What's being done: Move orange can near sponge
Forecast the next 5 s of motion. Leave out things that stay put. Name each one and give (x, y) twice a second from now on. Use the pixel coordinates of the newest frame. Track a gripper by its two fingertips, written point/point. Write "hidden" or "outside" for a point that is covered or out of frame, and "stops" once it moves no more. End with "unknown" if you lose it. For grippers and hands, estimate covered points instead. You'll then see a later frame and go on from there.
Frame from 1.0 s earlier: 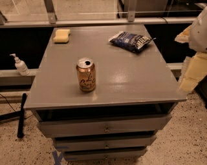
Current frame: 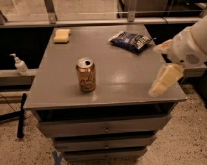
orange soda can: (86, 75) (86, 75) (86, 75) (85, 75) (86, 73) (88, 70) (90, 66) (89, 66) (89, 65) (84, 53) (79, 40)
robot gripper with yellow fingers: (151, 94)/(154, 49) (122, 92)/(128, 52) (93, 90)/(102, 52) (77, 94)/(88, 55) (74, 89)/(84, 56) (77, 80)/(86, 55) (81, 71)/(88, 53) (80, 70)/(87, 53) (80, 69)/(87, 53) (75, 57)/(82, 41) (70, 43)/(76, 29)

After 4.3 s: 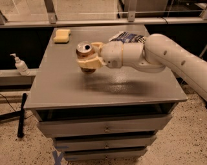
orange soda can: (86, 58) (81, 45) (75, 32) (72, 21) (74, 15) (75, 20) (74, 24) (73, 28) (72, 32) stops
robot gripper with yellow fingers: (77, 61)/(84, 45) (72, 47)/(78, 33) (66, 33)/(73, 20) (63, 22)/(70, 10) (65, 15)/(72, 4) (67, 20)/(73, 9) (66, 24)/(72, 14) (64, 28)/(71, 18) (63, 31)/(70, 22) (63, 32)/(72, 22) (62, 36)/(76, 21)

